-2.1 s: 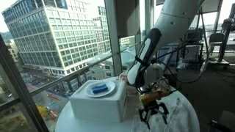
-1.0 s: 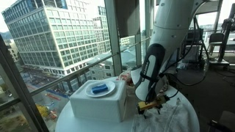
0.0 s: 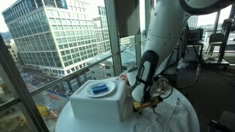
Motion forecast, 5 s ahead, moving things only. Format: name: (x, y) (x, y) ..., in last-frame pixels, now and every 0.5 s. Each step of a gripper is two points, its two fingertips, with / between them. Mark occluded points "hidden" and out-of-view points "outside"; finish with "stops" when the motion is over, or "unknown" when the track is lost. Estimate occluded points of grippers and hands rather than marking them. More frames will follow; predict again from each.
white towel: (162, 118) (159, 118) (158, 118) (157, 118) (157, 118) (155, 117) (152, 116) stops
gripper: (154, 111)/(142, 115) (146, 109)/(134, 112) (146, 110)/(134, 112) (154, 110)/(142, 112) (159, 110)/(146, 112) (155, 108)/(143, 110) (150, 106)/(139, 107) (155, 108)/(142, 110) (164, 117)/(149, 120) (166, 126)/(151, 129) (170, 130)/outside

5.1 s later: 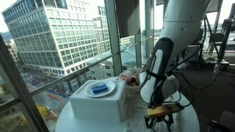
gripper: (169, 131)/outside outside (168, 130)/outside (172, 128)/outside (172, 124)/(157, 131) (172, 126)/outside (177, 127)/outside (178, 123)/(164, 131) (178, 121)/(164, 129) (175, 123)/(161, 131) (175, 124)/outside

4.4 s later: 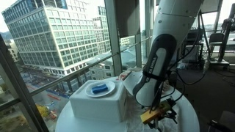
gripper: (176, 122)/(162, 130) (176, 124)/outside (170, 124)/outside (173, 126)/outside (175, 126)/outside (176, 124)/outside (176, 123)/(162, 131) (174, 124)/outside (173, 129)/outside (168, 131)/(168, 131) (170, 131)/(170, 131)

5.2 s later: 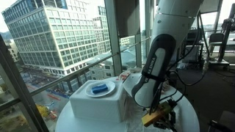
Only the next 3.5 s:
gripper: (175, 130)/(175, 130) (191, 130)/(191, 130) (202, 130)/(199, 131) (198, 121)/(186, 127) (181, 110)/(166, 115) (179, 103)/(162, 106) (180, 94)/(162, 97) (182, 90)/(163, 95)

